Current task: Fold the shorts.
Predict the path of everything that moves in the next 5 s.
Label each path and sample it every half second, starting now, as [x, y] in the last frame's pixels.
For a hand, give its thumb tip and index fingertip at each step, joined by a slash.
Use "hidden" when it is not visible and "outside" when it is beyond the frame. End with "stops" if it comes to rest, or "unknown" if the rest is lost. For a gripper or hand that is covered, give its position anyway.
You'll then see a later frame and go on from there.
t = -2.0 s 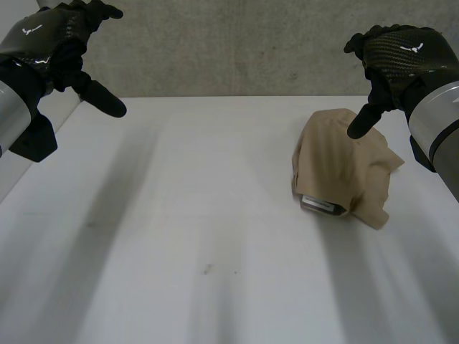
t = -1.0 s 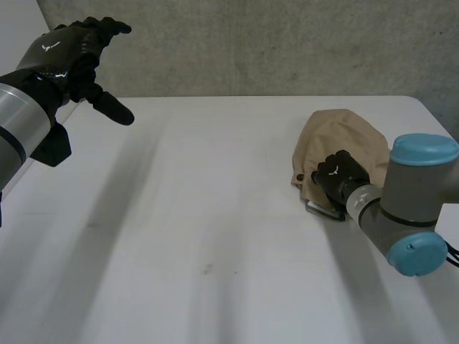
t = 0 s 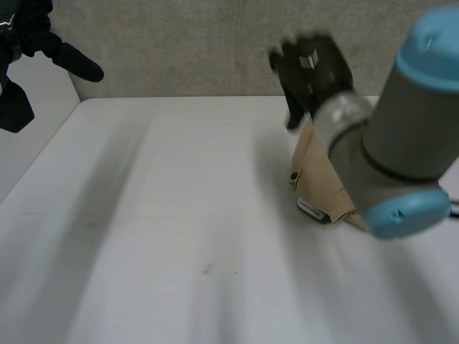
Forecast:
khaki shorts: [341, 168] [341, 166] [341, 165] [326, 154] [308, 175] [305, 179] [305, 179] [304, 178] [303, 178] [280, 172] [195, 156]
left black-gloved robot hand: [100, 76]/[82, 0] [107, 88]/[95, 4] [113, 101]/[107, 8] [106, 88]/[93, 0] [103, 82]/[86, 0] [106, 87]/[93, 0] [113, 93]/[100, 10] [145, 137]/[144, 59] [200, 208]/[213, 148] [195, 180]/[203, 149] [124, 90]/[129, 58]
right black-gloved robot hand: [292, 125]/[273, 59] [308, 160]/[292, 110] [324, 194]/[312, 162] [250, 148]/[219, 97] [288, 157]/[270, 99] [258, 223]/[242, 174] [241, 212]/[232, 168] [261, 191]/[250, 137] [309, 189]/[297, 132] [334, 206]/[325, 150] [337, 204]/[328, 147]

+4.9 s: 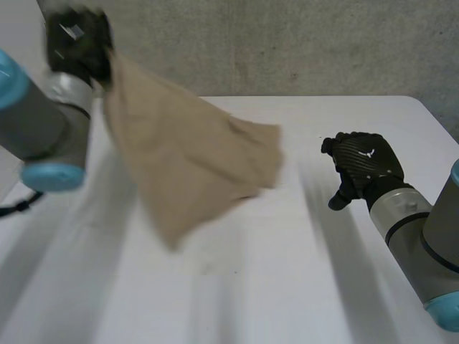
khaki shorts: [189, 149] [221, 184] [247, 211] [246, 211] [244, 208] [245, 200] [246, 192] [247, 184] [247, 180] [246, 179] [248, 174]
left black-gloved robot hand: [108, 79]/[109, 50] [189, 135]/[208, 91] [230, 201]/[258, 144] [180, 278]/[197, 226] [175, 284]/[188, 246] [171, 242]/[181, 203] [168, 192]/[178, 140] [165, 142]/[174, 78] [165, 166]/[175, 104] [167, 241]/[180, 188] [171, 235]/[181, 193]
right black-gloved robot hand: [334, 205]/[325, 148] [350, 199]/[340, 143] [363, 206]/[347, 152] [366, 229]/[341, 190] [369, 219]/[350, 188] [365, 202]/[349, 167] [358, 183]/[341, 141] [350, 165]/[334, 114] [347, 178]/[330, 130] [347, 211]/[329, 173] [348, 220]/[330, 185]

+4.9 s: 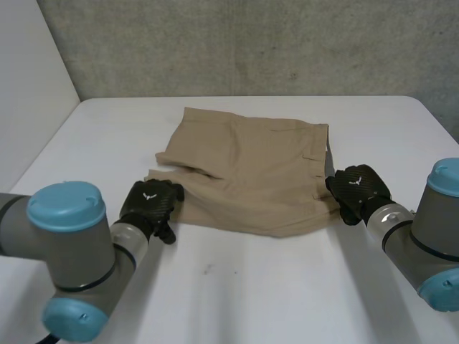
khaki shorts: [247, 174] [249, 171] [250, 169] [248, 182] [244, 199] [243, 209] [248, 203] [253, 198] [271, 197] [280, 201] [267, 213]
left black-gloved robot hand: [171, 239]/[181, 195] [174, 218]/[184, 184] [169, 204]/[178, 177] [135, 224]/[147, 195] [131, 205]/[142, 176] [153, 162]/[162, 134] [160, 185]/[171, 142] [166, 207]/[180, 149] [171, 224]/[188, 154] [168, 224]/[185, 152] [198, 203]/[217, 132]
right black-gloved robot hand: [348, 220]/[330, 185] [348, 219]/[331, 183] [348, 219]/[331, 183] [360, 227]/[339, 191] [365, 222]/[342, 189] [359, 210]/[340, 180] [356, 218]/[339, 186] [352, 226]/[339, 193] [374, 221]/[364, 188] [298, 211]/[270, 175] [281, 206]/[256, 148]

